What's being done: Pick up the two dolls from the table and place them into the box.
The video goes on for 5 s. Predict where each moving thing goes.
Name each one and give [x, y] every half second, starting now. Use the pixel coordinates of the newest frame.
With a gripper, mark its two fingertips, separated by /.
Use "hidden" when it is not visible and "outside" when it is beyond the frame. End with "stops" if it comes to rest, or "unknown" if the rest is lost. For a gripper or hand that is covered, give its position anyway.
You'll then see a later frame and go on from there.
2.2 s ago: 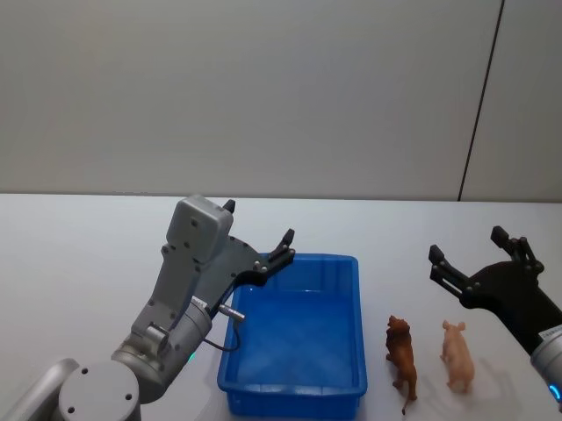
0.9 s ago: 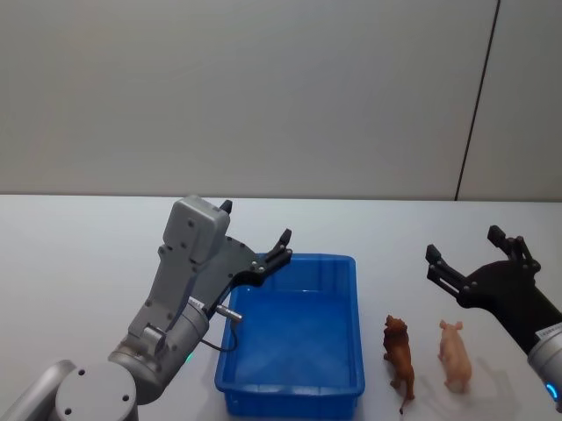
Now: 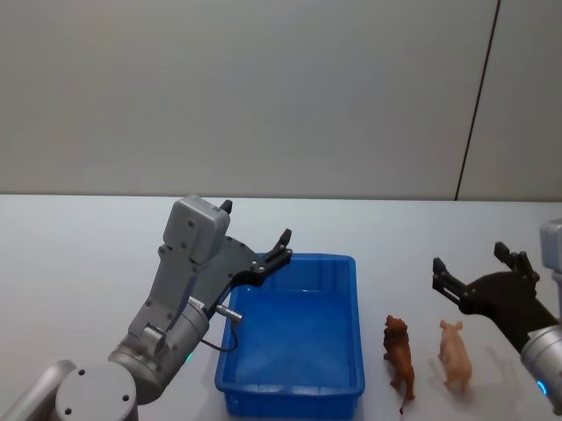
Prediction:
pink toy pig: [455, 356] [455, 356] [455, 356] [455, 356] [455, 356] [454, 339] [449, 314] [427, 280] [375, 273] [308, 334] [282, 364]
robot's right gripper: [435, 266]/[492, 250] [446, 297]/[503, 282] [446, 328]/[502, 313] [430, 350]/[483, 333] [426, 368]/[472, 354] [436, 362]/[457, 356] [439, 329]/[461, 322] [416, 292]/[437, 282] [365, 290]/[383, 278] [301, 312]/[319, 296] [270, 325]/[307, 294]

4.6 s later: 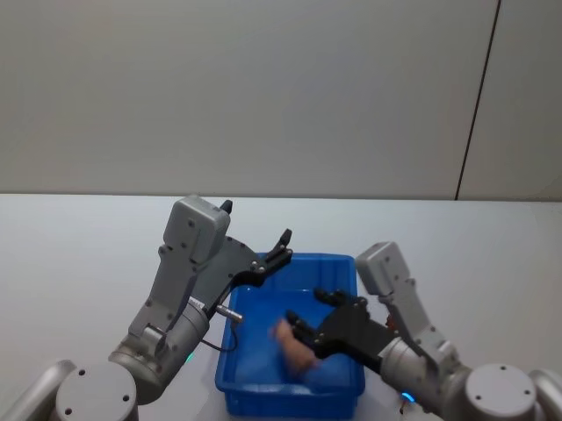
pink toy pig: [294, 349] [278, 367] stops
brown toy lion: [399, 355] [399, 355] [399, 355] [399, 355] [399, 355] [399, 355] [399, 355] [399, 355] [398, 339] [388, 308] [367, 292]
robot's right gripper: [292, 317]/[314, 297] [270, 325]/[310, 292] [298, 317]/[344, 286] [354, 317]/[404, 291] [386, 327]/[438, 301] [386, 355]/[436, 330] [376, 371]/[426, 348] [378, 371]/[412, 357] [389, 363]/[405, 357] [386, 325]/[402, 319] [355, 299]/[371, 290]

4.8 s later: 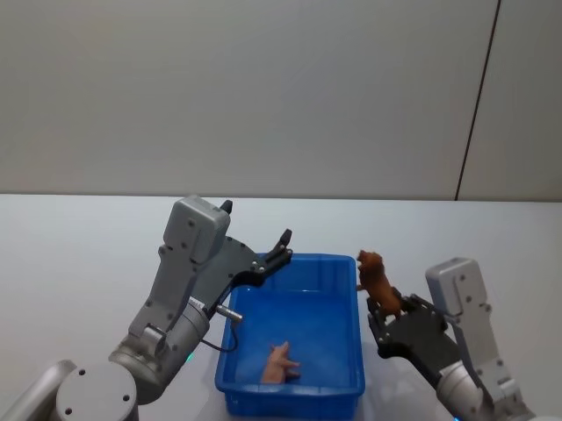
brown toy lion: [378, 286] [349, 300] [320, 314] [302, 323] stops
robot's left gripper: [227, 203]/[283, 231] [227, 203]/[283, 231] [227, 203]/[283, 231] [227, 203]/[283, 231] [227, 203]/[283, 231] [215, 209]/[271, 235] [180, 230]/[236, 253] [144, 266]/[198, 283] [129, 303]/[181, 317] [133, 319]/[181, 333] [140, 320]/[185, 334]
robot's right gripper: [372, 306]/[388, 298] [326, 299]/[342, 289] [292, 307]/[326, 283] [311, 292]/[358, 264] [363, 288]/[415, 266] [387, 289]/[441, 270] [394, 290]/[448, 271] stops

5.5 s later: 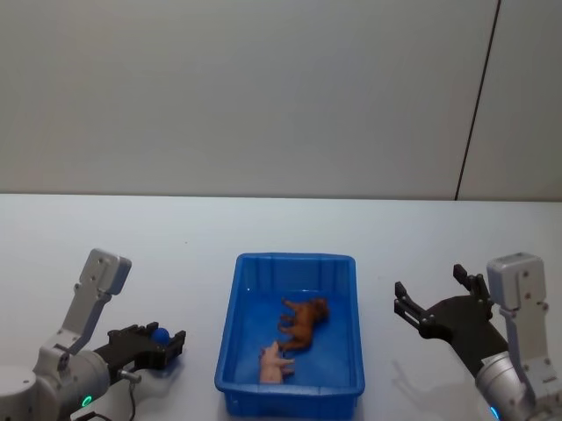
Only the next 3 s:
small blue toy: [163, 351] [164, 346] [165, 323] [193, 283] [241, 259] [257, 285] [266, 300]
robot's left gripper: [153, 326]/[179, 335] [157, 325]/[169, 329] [158, 302]/[167, 305] [188, 260]/[195, 264] [239, 235]/[248, 242] [288, 219]/[312, 243] [307, 212]/[340, 248]

